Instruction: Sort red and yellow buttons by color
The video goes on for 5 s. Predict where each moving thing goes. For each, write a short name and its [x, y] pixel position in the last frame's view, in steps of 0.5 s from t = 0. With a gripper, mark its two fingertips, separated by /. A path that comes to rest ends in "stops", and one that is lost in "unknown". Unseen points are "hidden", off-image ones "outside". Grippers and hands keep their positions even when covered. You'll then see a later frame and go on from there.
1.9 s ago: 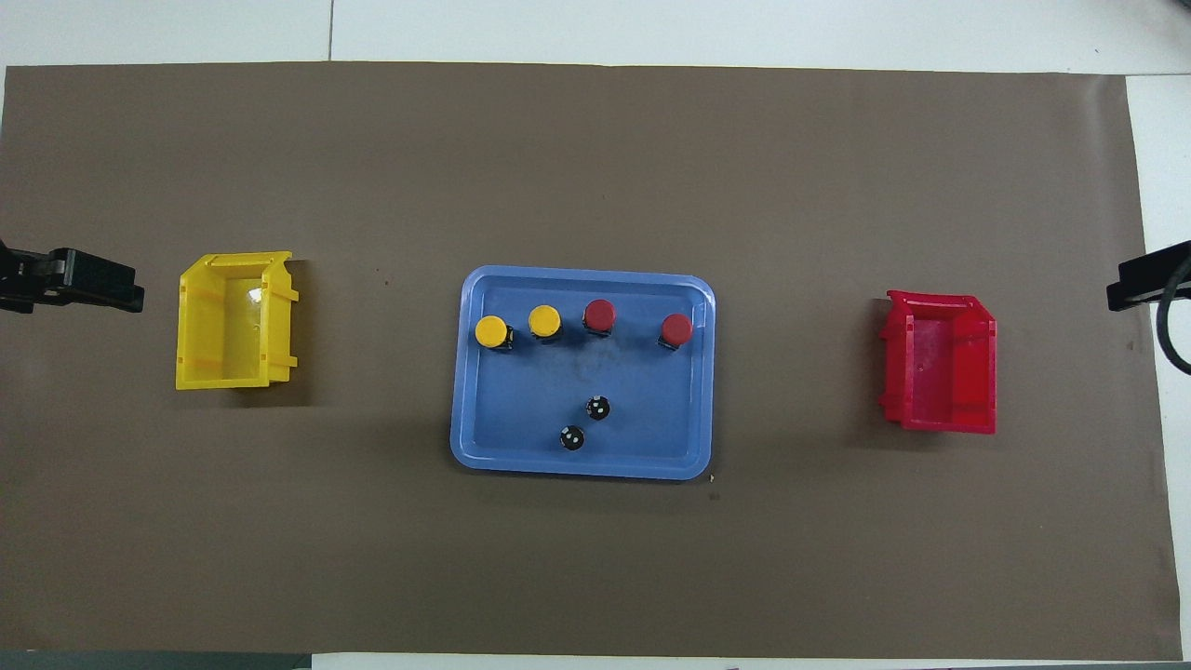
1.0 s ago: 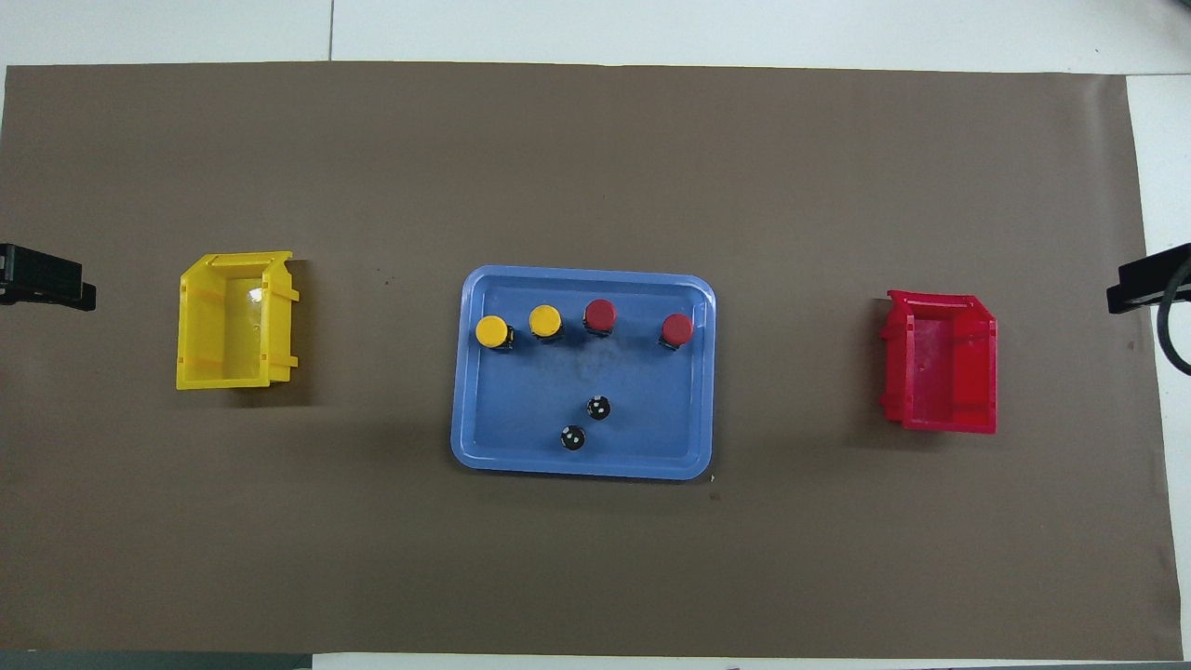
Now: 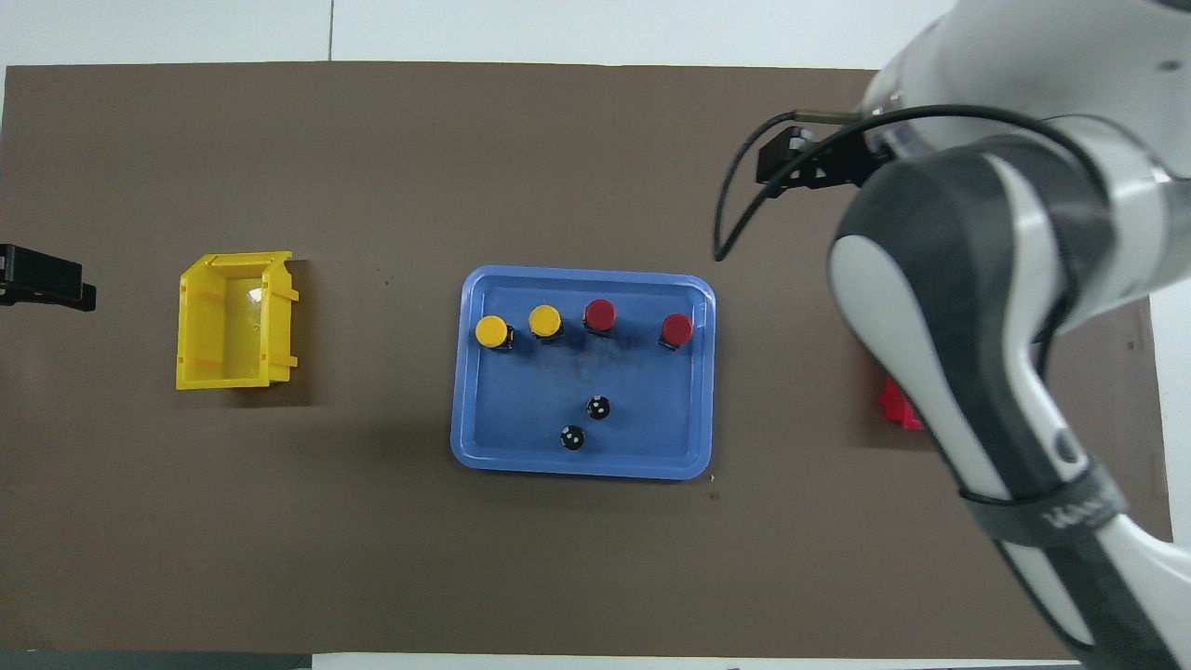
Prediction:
red button: [676, 331] [676, 331] [676, 331] [676, 331] [676, 331] hidden [720, 309] [864, 309] [972, 337] [968, 366] [951, 374]
robot's left gripper: [82, 297]/outside [82, 297]/outside [82, 297]/outside [82, 297]/outside [82, 297]/outside [82, 297]/outside [86, 297]/outside [93, 300]/outside [334, 308]/[247, 317] [479, 318]/[415, 332] [507, 316]/[452, 332]
robot's right gripper: [874, 197]/[781, 187] [737, 264]/[662, 256] [727, 289]/[656, 281] [720, 309]/[652, 303] [708, 320]/[650, 317] [700, 324]/[660, 321] [704, 319]/[673, 317] [915, 268]/[876, 268] [994, 322]/[959, 328] [985, 352]/[952, 357] [964, 364]/[932, 369]

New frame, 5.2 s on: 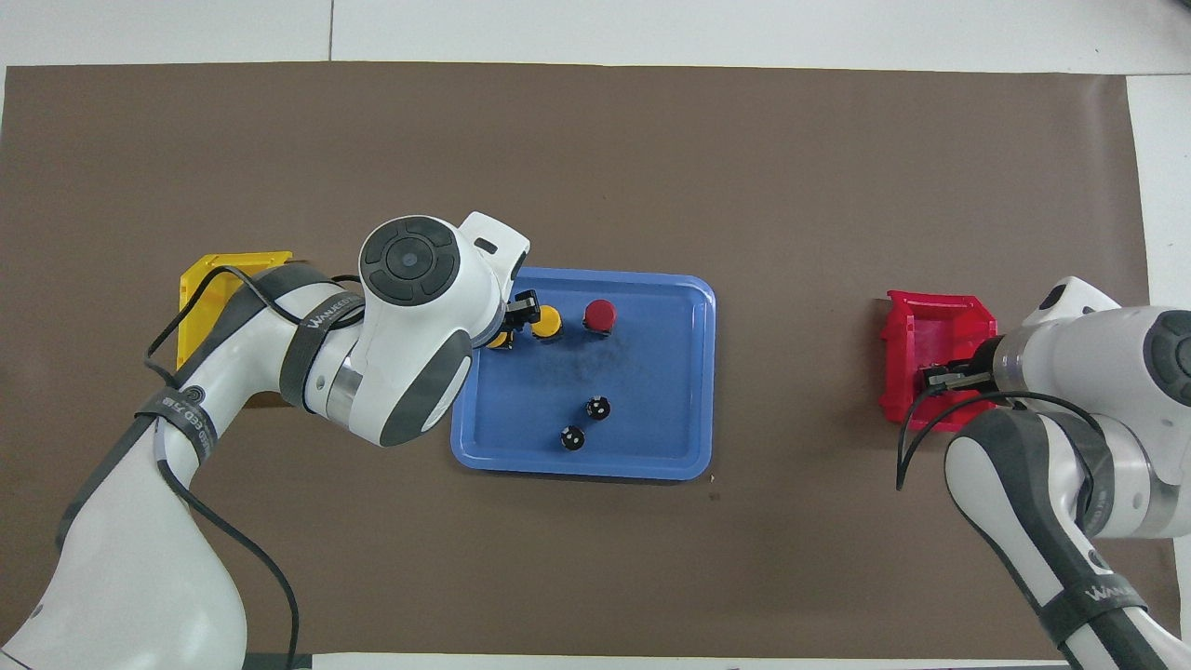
red button: [599, 316] [599, 316] [599, 316] [599, 316] hidden hidden hidden hidden hidden hidden [955, 261]
yellow button: [493, 333] [487, 331] [371, 299] [240, 292] [209, 318] [217, 348] [230, 348] [233, 348] [233, 348] [233, 348] hidden
robot's left gripper: [513, 321]/[461, 336] [506, 320]/[478, 331] [398, 285]/[364, 297] [242, 281]/[206, 291] [189, 305]/[156, 318] [226, 338]/[195, 349] [245, 340]/[212, 352] [246, 337]/[206, 351] [213, 296]/[154, 316] [124, 292]/[22, 285] [250, 268]/[156, 275]
robot's right gripper: [961, 368]/[930, 373] [982, 357]/[933, 365] [975, 254]/[905, 262] [688, 255]/[620, 246] [641, 284]/[581, 277] [638, 310]/[582, 304] [632, 307]/[580, 302] [629, 311]/[583, 307] [622, 312]/[589, 309] [654, 289]/[622, 287] [932, 246]/[893, 247]

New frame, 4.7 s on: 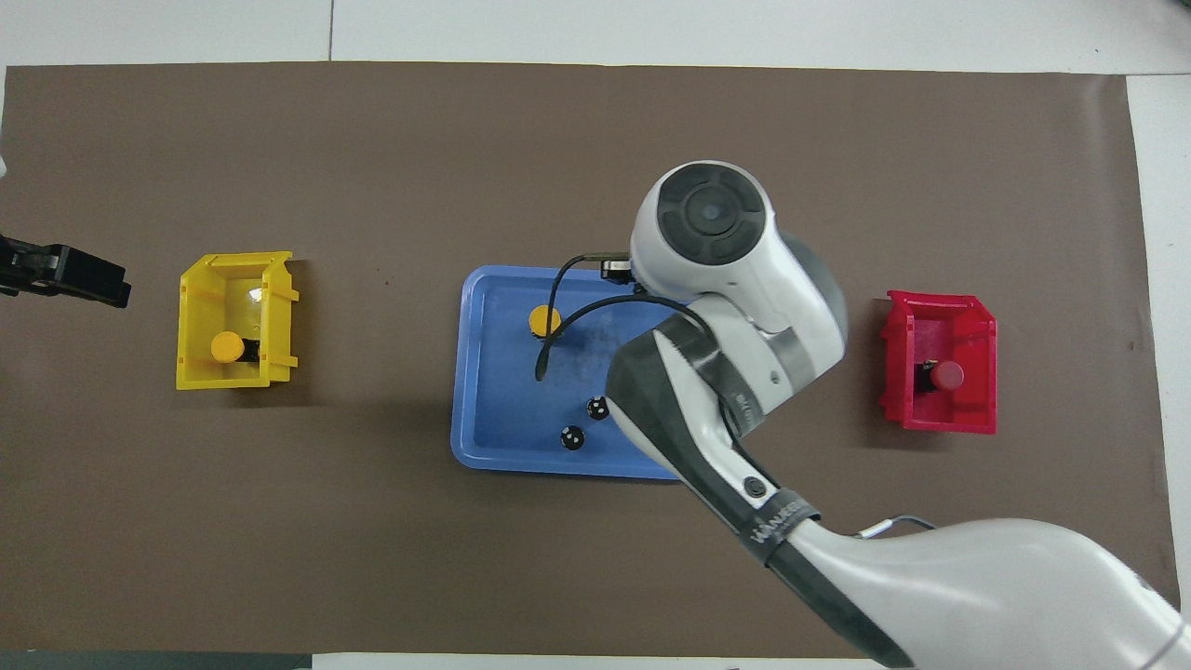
red button: hidden [955, 261] [958, 290] [952, 311] [946, 321] [941, 326] stops
yellow button: [545, 322] [545, 322] hidden hidden [545, 322] [527, 315] [459, 297] [237, 253] [222, 274] [217, 291] [228, 298]
robot's left gripper: [117, 289]/[15, 279] [374, 279]/[287, 290] [558, 318]/[487, 334] [571, 310]/[505, 327] [566, 306]/[513, 320] [553, 310]/[525, 319] [461, 270]/[428, 283] [238, 235]/[202, 244] [212, 255]/[179, 259] [226, 278]/[195, 282] [236, 279]/[193, 283]
robot's right gripper: [753, 257]/[717, 255] [975, 250]/[937, 252] [992, 277]/[958, 280] [977, 302]/[944, 306] [973, 313]/[941, 317] [959, 319]/[928, 323] [954, 322]/[924, 326] [959, 321]/[920, 326] [987, 304]/[943, 310] [1132, 280]/[1035, 290] outside/[1127, 303]

